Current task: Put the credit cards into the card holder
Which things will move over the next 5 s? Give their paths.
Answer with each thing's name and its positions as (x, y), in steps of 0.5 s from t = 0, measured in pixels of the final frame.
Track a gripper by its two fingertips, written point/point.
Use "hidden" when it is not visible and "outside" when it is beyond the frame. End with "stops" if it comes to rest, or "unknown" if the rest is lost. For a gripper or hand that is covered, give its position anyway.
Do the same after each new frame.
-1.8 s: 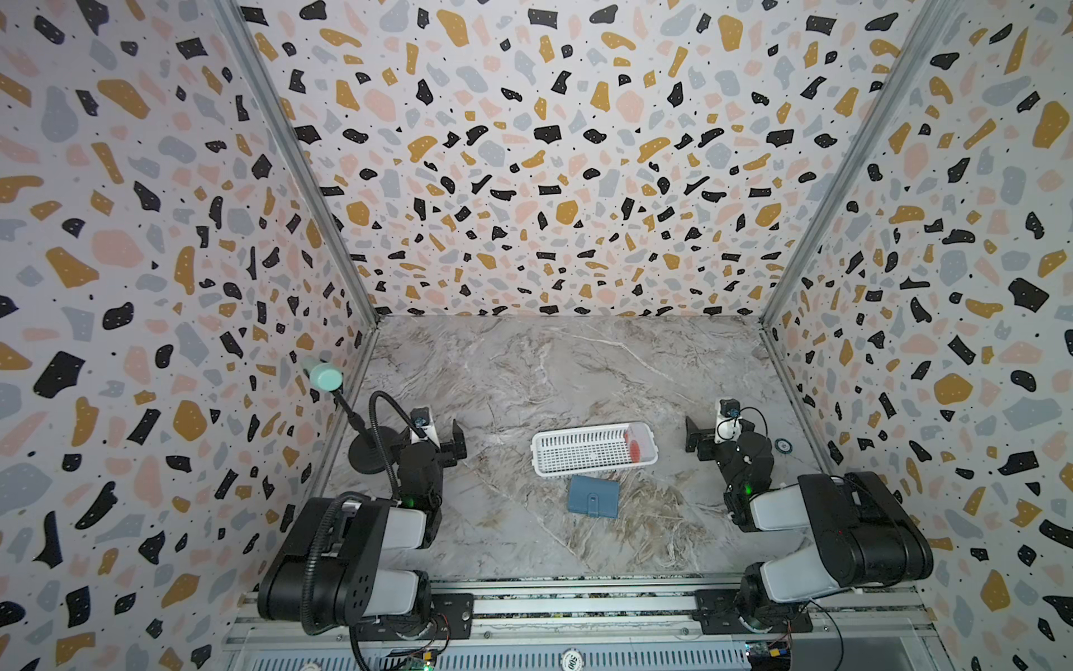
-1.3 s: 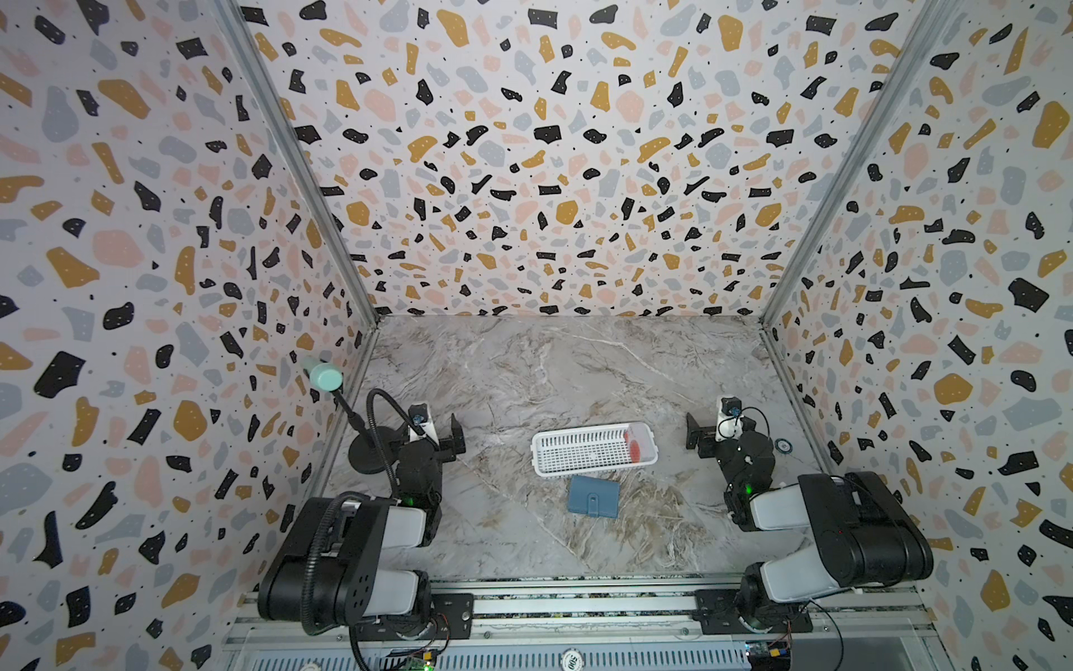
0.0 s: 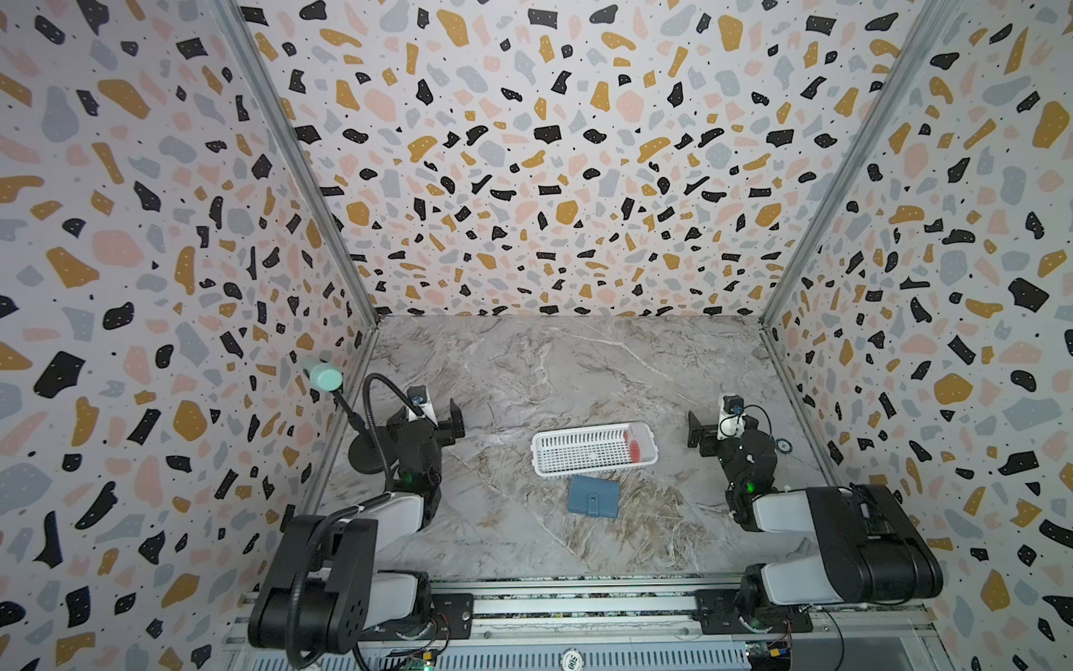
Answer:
white plastic basket: (593, 450) (593, 450) (593, 450) (593, 450) (593, 447) (592, 439) (591, 432) stops
robot's left gripper: (406, 409)/(450, 403) (449, 399)/(492, 392) (513, 467)/(548, 458) (536, 491)/(569, 480) (552, 481)/(581, 470) (560, 467)/(588, 456) (560, 458)/(588, 449) (560, 479)/(587, 478) (574, 473)/(602, 478) (582, 476)/(609, 485) (581, 507)/(605, 513)
robot's right gripper: (696, 413)/(737, 412) (668, 403)/(707, 402) (633, 464)/(660, 466) (613, 477)/(637, 480) (607, 468)/(633, 472) (610, 446)/(635, 450) (606, 443)/(632, 446) (611, 490)/(627, 490) (608, 521)/(616, 520) (601, 527)/(607, 527) (616, 510)/(621, 511)

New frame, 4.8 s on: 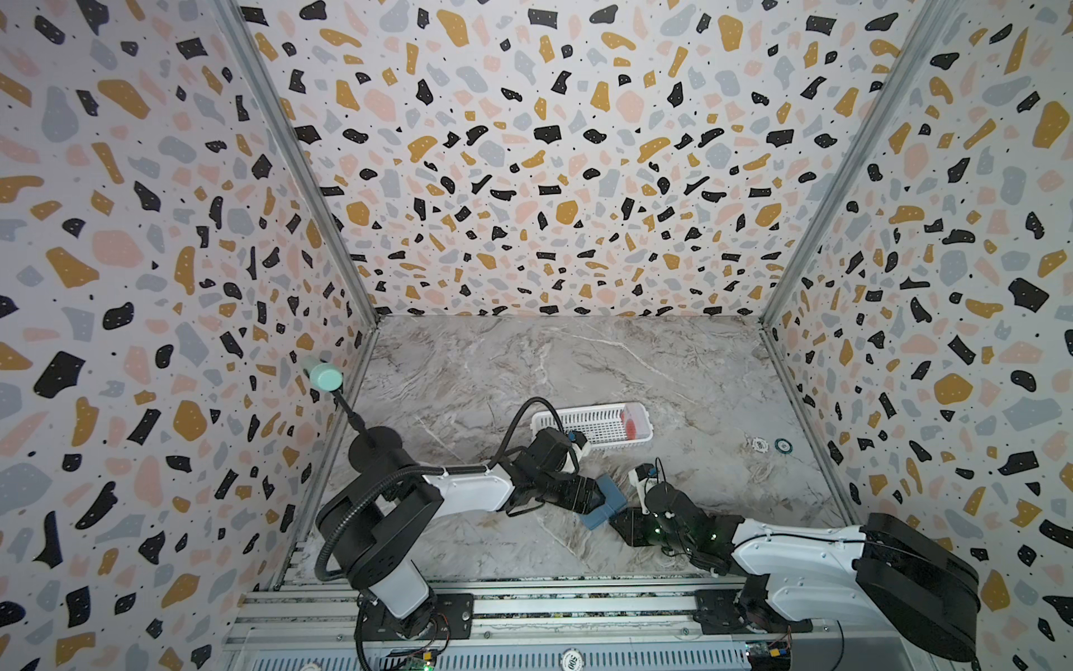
robot's left gripper: (578, 494)/(604, 502) (585, 513)/(605, 513) (598, 503)/(608, 501) (599, 504)/(601, 503) (598, 503)/(601, 503) (598, 505)/(601, 504) (600, 506)/(603, 506) (601, 506)/(604, 506) (600, 505)/(603, 505) (596, 504)/(599, 504) (588, 506)/(592, 505)
robot's right gripper: (609, 518)/(615, 519) (618, 506)/(624, 507) (618, 506)/(623, 506) (621, 507)/(625, 507) (619, 492)/(626, 493) (611, 495)/(620, 496) (607, 494)/(617, 494) (610, 492)/(618, 493) (614, 491)/(614, 491) (621, 491)/(621, 491) (623, 490)/(623, 490)

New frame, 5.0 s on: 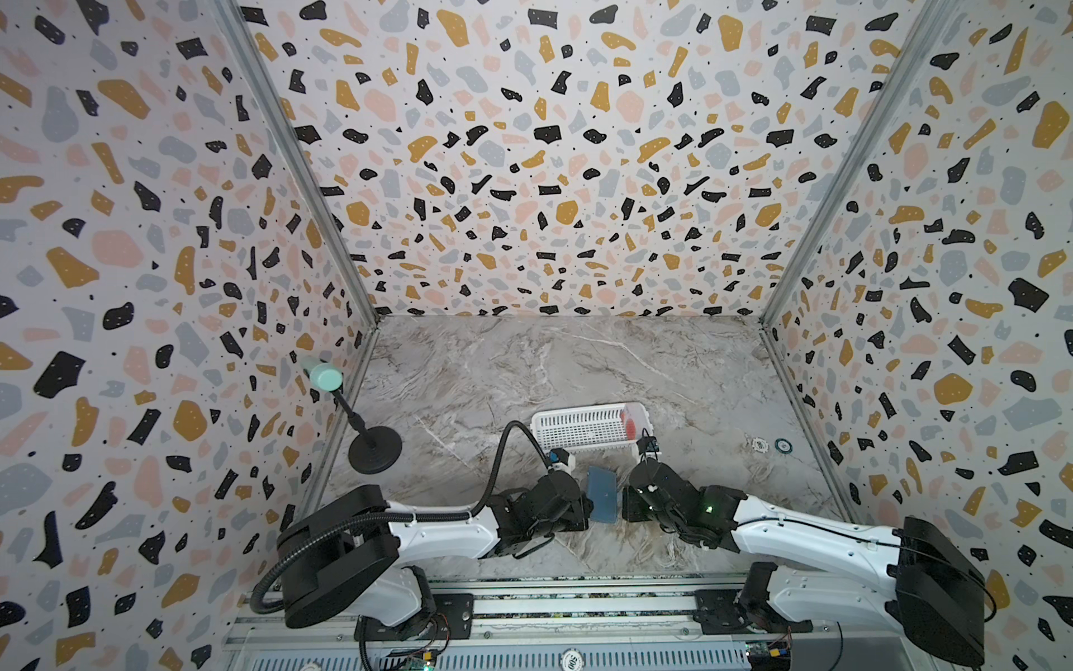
robot's left gripper: (588, 506)/(592, 505) (573, 503)/(594, 501) (574, 505)/(598, 503) (573, 509)/(598, 507) (573, 510)/(601, 509) (572, 509)/(599, 508) (562, 500)/(588, 499) (562, 483)/(585, 484) (569, 489)/(594, 495) (575, 487)/(600, 496) (572, 482)/(593, 491)

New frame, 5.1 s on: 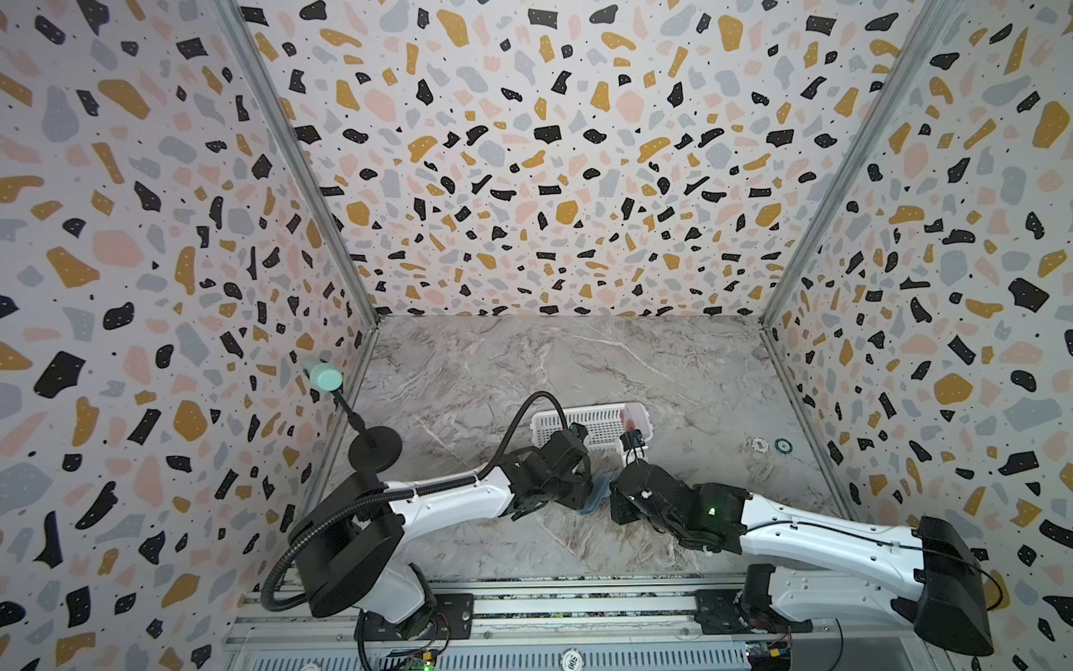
blue card holder: (595, 492) (595, 495) (587, 500) (586, 511) (580, 508) (571, 508) (567, 510) (564, 513) (563, 515) (572, 516) (582, 516)
robot's left gripper: (571, 480)/(591, 489) (580, 486)/(584, 487) (568, 499)/(570, 499) (569, 512)/(571, 511) (566, 511)/(572, 508) (559, 517)/(566, 513) (557, 522)/(565, 517) (537, 509)/(546, 503) (542, 519)/(550, 516) (558, 518)/(564, 515) (560, 519)/(565, 516)
robot's right gripper: (609, 485)/(610, 485) (618, 494)/(622, 493) (618, 483)/(626, 482) (596, 495)/(600, 495) (588, 503)/(592, 502) (576, 506)/(581, 505) (566, 508)/(573, 507) (566, 509)/(574, 507) (565, 509)/(571, 507) (575, 511)/(580, 509) (587, 510)/(590, 509)

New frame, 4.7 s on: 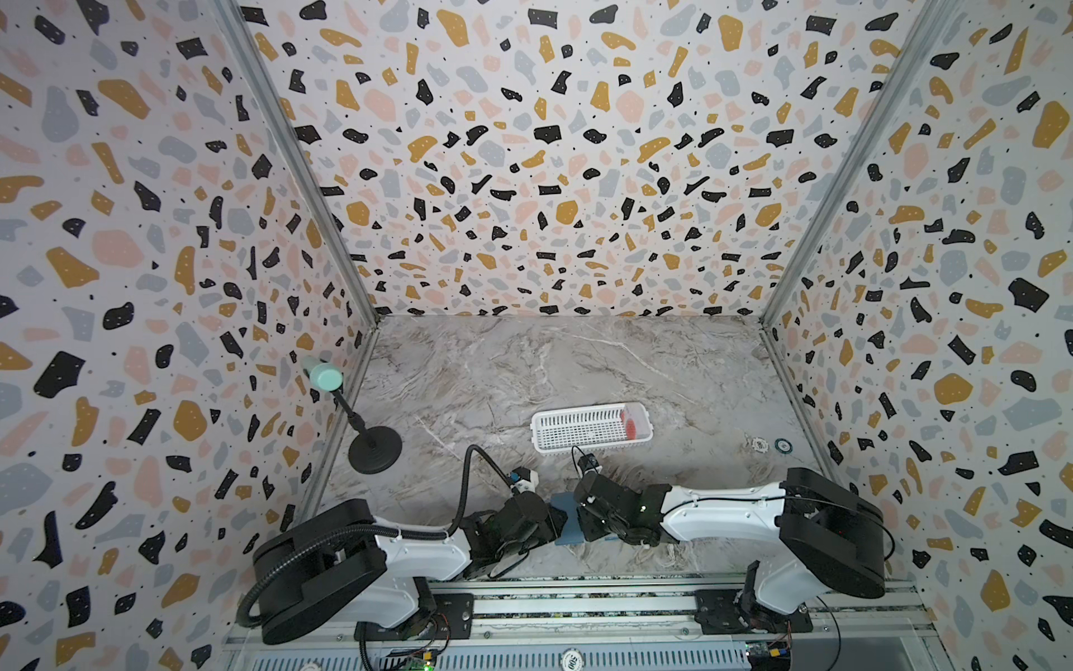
white plastic basket: (592, 428) (592, 428) (592, 428) (592, 428) (591, 428) (589, 430) (583, 436) (568, 454) (562, 460) stops
red and white credit card: (632, 423) (632, 423) (632, 423) (632, 423) (631, 423) (627, 425) (620, 431) (604, 447) (596, 451) stops
robot's left gripper: (559, 519)/(565, 516) (560, 518)/(567, 516) (580, 479)/(589, 476) (590, 442)/(601, 441) (593, 443)/(604, 443) (590, 441)/(600, 441) (582, 440)/(593, 440) (577, 449)/(587, 449) (575, 458)/(583, 458) stops
robot's right gripper: (580, 511)/(584, 510) (589, 505)/(592, 504) (618, 456)/(627, 455) (639, 421)/(662, 421) (627, 418)/(653, 418) (627, 421)/(645, 421) (614, 431)/(631, 429) (598, 448)/(617, 446) (590, 451)/(613, 449) stops

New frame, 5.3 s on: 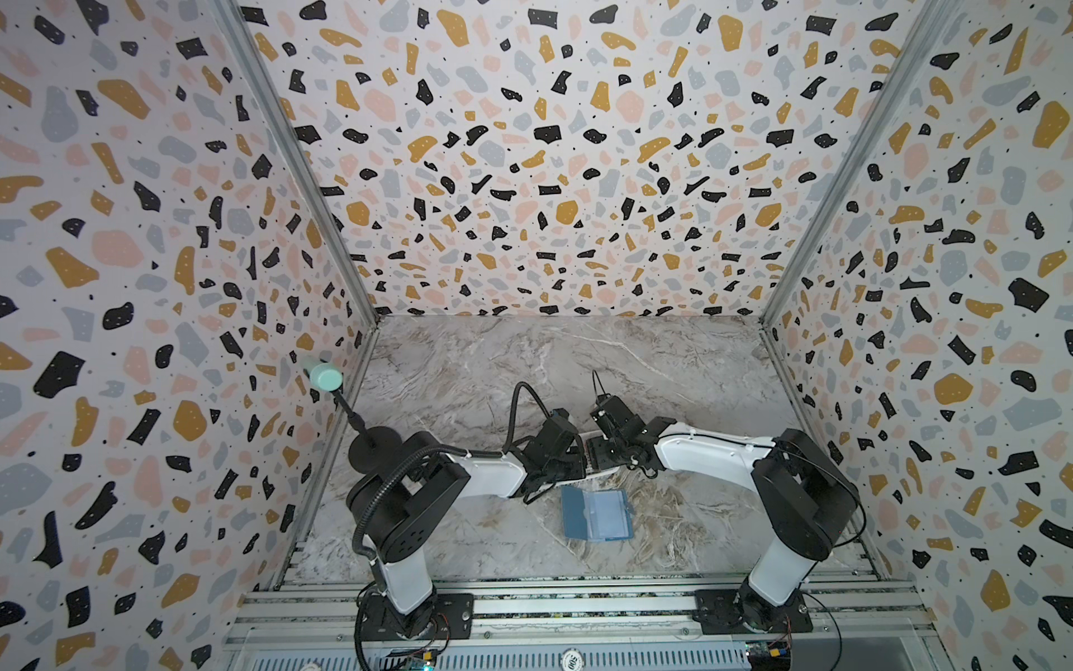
red and white credit card: (595, 451) (595, 451) (595, 449) (595, 448) (595, 448) (596, 446) (597, 445) (614, 441) (625, 446) stops
robot's left gripper: (580, 464)/(587, 464) (580, 463)/(589, 462) (580, 462)/(596, 461) (581, 460)/(598, 459) (582, 460)/(598, 459) (582, 460)/(598, 458) (572, 455)/(589, 454) (561, 457)/(579, 454) (567, 459)/(581, 457) (585, 458)/(593, 457) (607, 460)/(611, 460)
robot's right gripper: (589, 451)/(616, 446) (594, 449)/(618, 445) (596, 445)/(619, 441) (596, 440)/(616, 436) (598, 442)/(607, 440) (601, 443)/(602, 443) (602, 435)/(603, 435) (624, 439)/(624, 439) (637, 451)/(637, 450) stops

